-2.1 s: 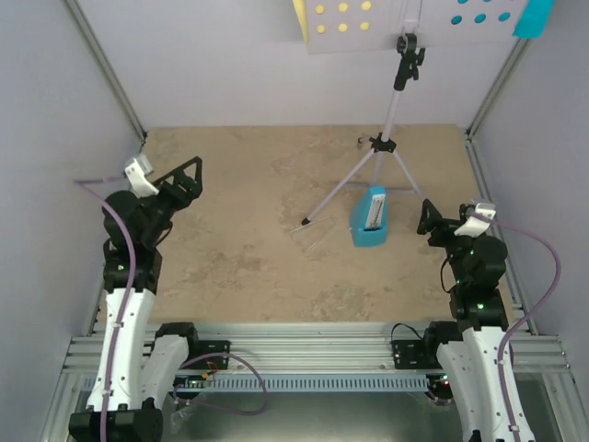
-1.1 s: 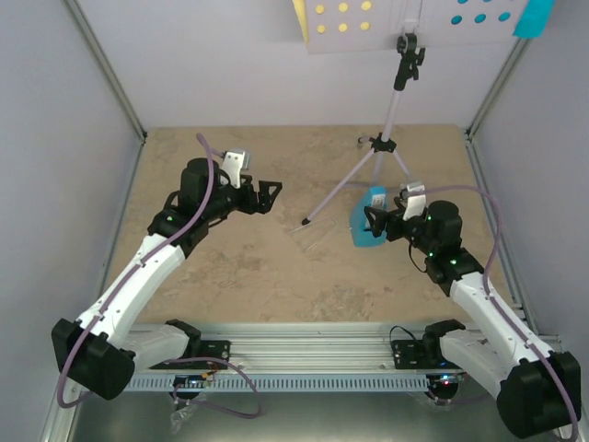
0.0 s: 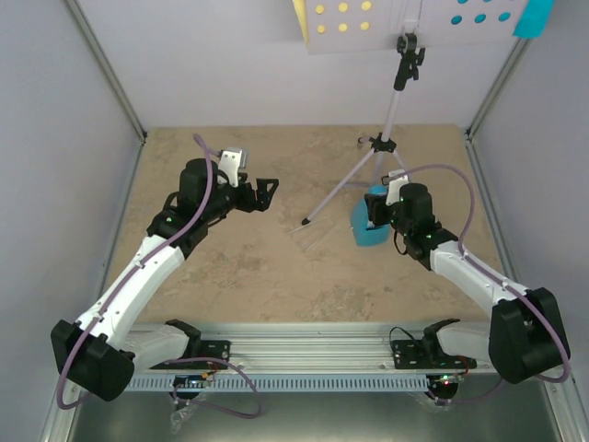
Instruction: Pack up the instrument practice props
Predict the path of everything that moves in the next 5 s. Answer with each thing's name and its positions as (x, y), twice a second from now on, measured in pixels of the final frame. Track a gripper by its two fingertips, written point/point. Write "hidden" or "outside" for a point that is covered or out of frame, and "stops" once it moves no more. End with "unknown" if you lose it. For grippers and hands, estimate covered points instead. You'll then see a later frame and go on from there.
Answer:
blue metronome: (371, 217) (375, 240) (345, 258) (325, 266) (325, 266) (325, 266) (315, 269) (304, 271) stops
robot's left gripper: (247, 176)/(278, 182) (245, 177)/(276, 182) (242, 176)/(274, 181) (242, 176)/(274, 181) (242, 176)/(274, 181) (237, 177)/(270, 181) (237, 176)/(270, 181) (235, 176)/(269, 181) (234, 176)/(267, 180) (232, 175)/(266, 179) (245, 209)/(269, 211)
robot's right gripper: (366, 196)/(385, 192) (373, 217)/(393, 215) (342, 239)/(361, 234) (318, 245)/(338, 239) (318, 222)/(349, 212) (354, 248)/(370, 248) (342, 266)/(353, 265) (312, 288)/(326, 283) (326, 269)/(343, 248) (312, 268)/(324, 233) (320, 254)/(341, 225)

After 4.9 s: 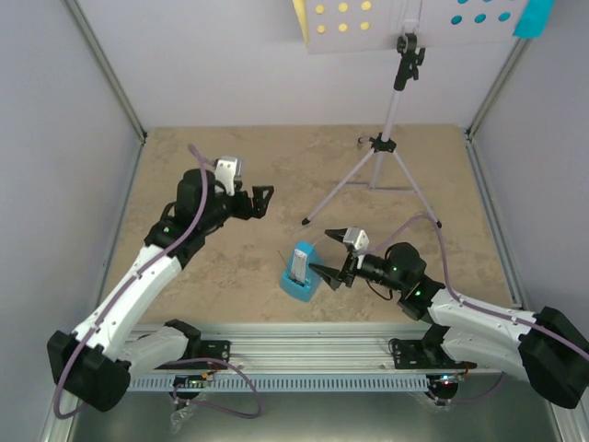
robot's left gripper: (242, 184)/(273, 190) (263, 240)/(275, 240) (276, 251)/(282, 252) (287, 261)/(293, 262) (293, 264)/(299, 267) (285, 252)/(297, 259) (269, 196)/(297, 206) (253, 170)/(285, 180) (252, 171)/(284, 180) (268, 181)/(296, 194) (285, 204)/(305, 219)
robot's right gripper: (310, 265)/(326, 232) (329, 245)/(354, 221) (327, 247)/(352, 223) (327, 247)/(352, 223) (322, 257)/(344, 228) (317, 273)/(334, 238) (309, 275)/(327, 241) (294, 268)/(315, 236) (291, 265)/(313, 235) (294, 263)/(313, 238) (298, 261)/(314, 239)

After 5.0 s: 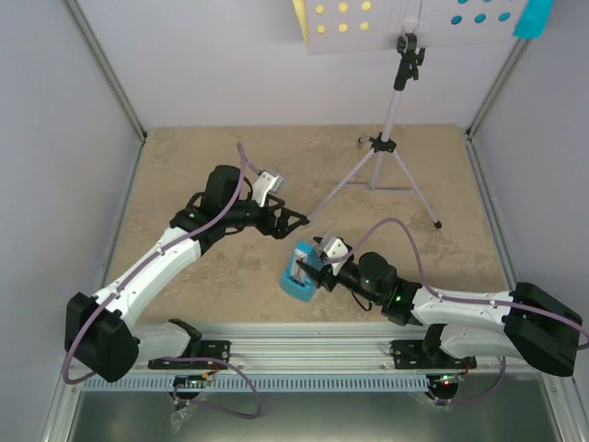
robot's left gripper: (285, 204)/(305, 219) (290, 218)/(304, 232) (296, 225)/(306, 236) stops

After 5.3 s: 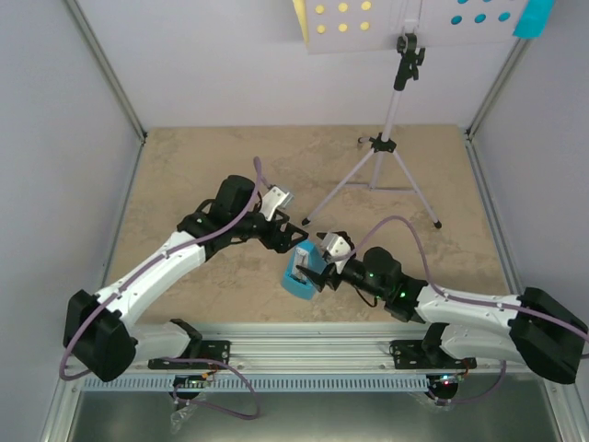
blue metronome: (304, 271) (304, 271) (304, 271) (304, 271) (307, 271) (313, 273) (330, 280) stops
robot's left gripper: (289, 220)/(307, 236) (273, 217)/(296, 236) (284, 248)/(310, 263) (289, 256)/(308, 270) (294, 259)/(305, 268) (298, 262)/(312, 273) (316, 280)/(333, 298) (273, 230)/(301, 238) (280, 233)/(300, 240) (295, 236)/(303, 240) (291, 231)/(304, 239)
robot's right gripper: (298, 267)/(317, 235) (338, 239)/(368, 215) (357, 227)/(389, 213) (356, 228)/(388, 215) (356, 229)/(387, 215) (357, 228)/(388, 215) (359, 229)/(390, 219) (358, 229)/(390, 219) (360, 227)/(391, 219) (357, 229)/(388, 219) (355, 230)/(385, 220)

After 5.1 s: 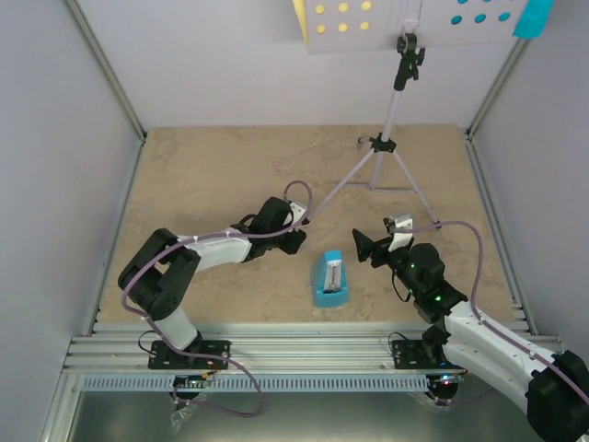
clear plastic metronome cover: (312, 236) (312, 236) (312, 236) (312, 236) (320, 234) (332, 198) (337, 210) (337, 227) (335, 231) (335, 231) (342, 230)
robot's left gripper: (290, 227)/(305, 237) (293, 224)/(308, 233) (297, 231)/(306, 236) (299, 233)/(302, 235) (308, 239)/(309, 239) (315, 209)/(316, 210) (322, 216)/(322, 216) (321, 240)/(321, 240) (320, 238)/(320, 239) (319, 238)/(319, 239) (319, 227)/(319, 247)
robot's right gripper: (354, 230)/(385, 220) (353, 231)/(383, 219) (352, 231)/(382, 219) (351, 231)/(381, 220) (351, 232)/(380, 220) (376, 228)/(408, 215) (381, 234)/(397, 211) (357, 228)/(361, 200) (344, 233)/(342, 210) (341, 229)/(340, 214) (343, 228)/(344, 213)

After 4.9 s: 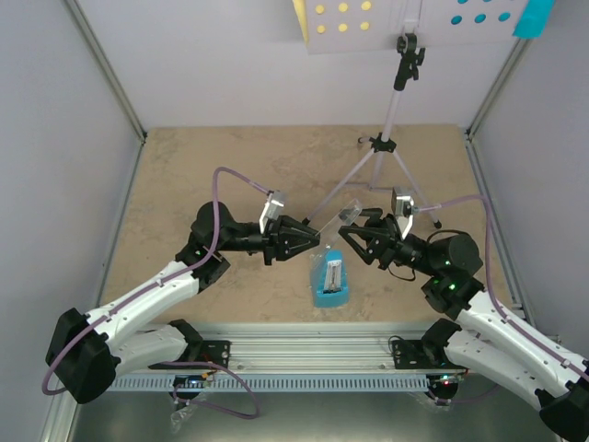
blue metronome: (330, 280) (330, 280) (330, 280) (330, 280) (330, 281) (324, 270) (318, 259) stops
clear plastic metronome cover: (335, 231) (361, 228) (375, 240) (380, 243) (381, 244) (379, 246) (366, 251) (353, 251) (345, 258) (342, 260) (341, 261)
robot's left gripper: (320, 236)/(319, 241) (312, 217)/(323, 241) (322, 242)/(336, 270) (323, 256)/(331, 281) (323, 259)/(330, 276) (314, 249)/(323, 265) (306, 236)/(319, 254) (293, 212)/(318, 240) (305, 213)/(319, 222) (313, 220)/(322, 227) (315, 223)/(322, 228)
robot's right gripper: (341, 228)/(340, 214) (360, 227)/(371, 212) (372, 236)/(388, 225) (379, 240)/(395, 229) (379, 241)/(395, 230) (376, 244)/(392, 233) (362, 249)/(378, 238) (348, 249)/(363, 235) (341, 259)/(354, 242) (338, 261)/(352, 245) (335, 263)/(349, 247)

